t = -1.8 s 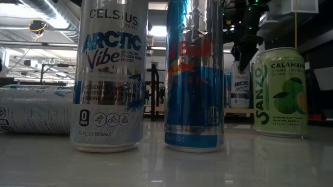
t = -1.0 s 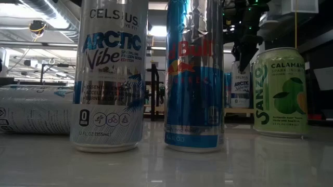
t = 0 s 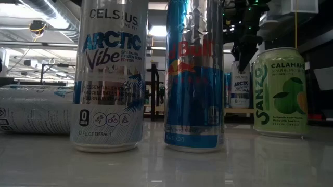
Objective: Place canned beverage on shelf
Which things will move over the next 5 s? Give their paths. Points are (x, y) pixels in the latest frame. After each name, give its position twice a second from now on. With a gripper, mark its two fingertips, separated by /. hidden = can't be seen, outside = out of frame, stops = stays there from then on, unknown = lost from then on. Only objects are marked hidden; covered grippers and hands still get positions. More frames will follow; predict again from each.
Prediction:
right gripper: (241, 74)/(236, 69) (242, 73)/(236, 68) (242, 73)/(237, 68) (242, 73)/(237, 68) (242, 67)/(236, 64) (242, 62)/(236, 61) (248, 51)/(240, 51) (261, 32)/(252, 32) outside outside outside

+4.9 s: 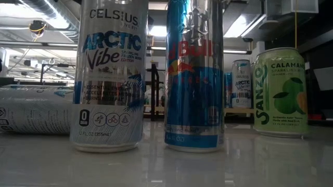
white Celsius Arctic Vibe can: hidden hidden hidden hidden hidden hidden (309, 10) (224, 30) (222, 59) (223, 79) (224, 84)
right gripper: outside outside outside outside outside outside outside (227, 12)/(219, 10) (224, 46)/(217, 42) (223, 69)/(217, 64) (224, 75)/(218, 70)

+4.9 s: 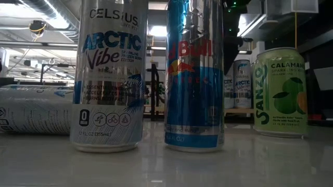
left gripper: outside outside outside outside outside outside outside outside outside (57, 43)/(62, 41) (61, 52)/(66, 49)
right gripper: (224, 75)/(219, 70) (223, 75)/(218, 70) (222, 74)/(217, 70) (221, 74)/(216, 70) (221, 74)/(216, 70) (221, 74)/(216, 70) (222, 73)/(216, 69) (219, 63)/(212, 60) (211, 40)/(204, 38) outside outside

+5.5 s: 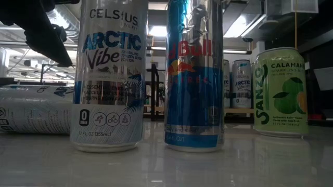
blue and silver Red Bull can: (195, 73) (195, 73) (195, 73) (195, 73) (195, 73) (200, 71) (206, 70) (197, 37) (190, 21) (189, 44) (189, 66)
left gripper: (67, 67)/(72, 64) (69, 65)/(75, 62) (70, 64)/(75, 61) (70, 64)/(75, 61) (70, 64)/(75, 61) (72, 64)/(78, 61) (74, 63)/(80, 60) (86, 60)/(92, 58) (95, 60)/(101, 57) (96, 64)/(102, 61) (97, 68)/(102, 66)
right gripper: outside outside outside (229, 19)/(176, 3) (229, 21)/(177, 6) (234, 24)/(181, 11) (238, 27)/(184, 17) outside outside outside (187, 61)/(189, 58)

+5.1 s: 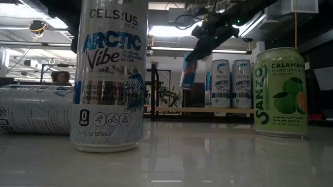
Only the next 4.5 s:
blue and silver Red Bull can: (189, 71) (190, 81) (191, 89) stops
right gripper: (187, 61)/(189, 58) (187, 71)/(190, 68) (187, 80)/(191, 77) (187, 81)/(191, 77) (187, 80)/(191, 77) (186, 78)/(192, 75) (185, 75)/(191, 73) (182, 71)/(188, 70) (180, 71)/(187, 70) (182, 74)/(189, 73)

